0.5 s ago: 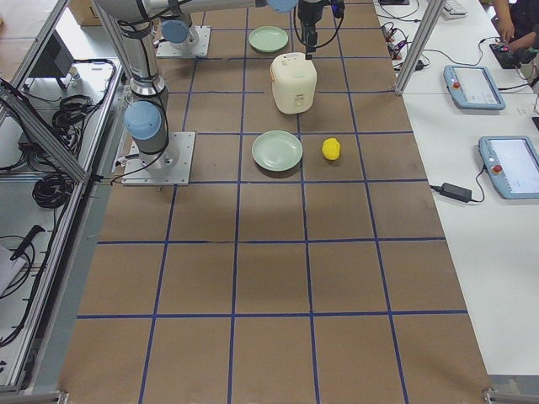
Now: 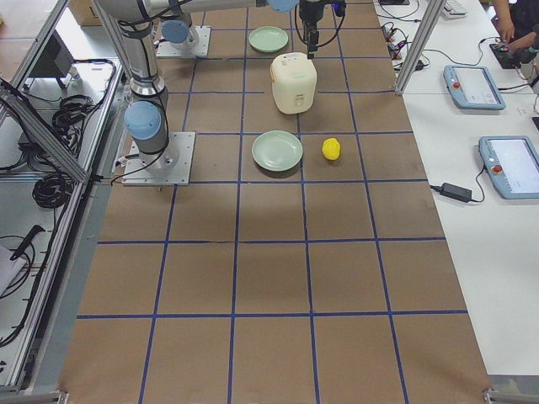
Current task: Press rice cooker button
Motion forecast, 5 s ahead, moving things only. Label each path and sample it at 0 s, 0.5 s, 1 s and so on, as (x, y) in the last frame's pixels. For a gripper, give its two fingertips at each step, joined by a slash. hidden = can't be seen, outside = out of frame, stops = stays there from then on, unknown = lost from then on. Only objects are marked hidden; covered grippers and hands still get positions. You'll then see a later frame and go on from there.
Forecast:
cream rice cooker lid: (294, 67) (294, 67) (294, 67) (294, 67) (294, 67) (294, 67) (294, 67) (294, 67) (294, 65) (294, 62) (293, 56)
black robot gripper: (309, 59)/(312, 59) (308, 61)/(311, 61) (307, 63)/(310, 63) (304, 68)/(307, 68) (302, 72)/(304, 72) (301, 75)/(303, 75) (301, 77)/(303, 77) (301, 77)/(303, 77) (302, 73)/(304, 73) (304, 68)/(306, 68) (306, 66)/(308, 66)

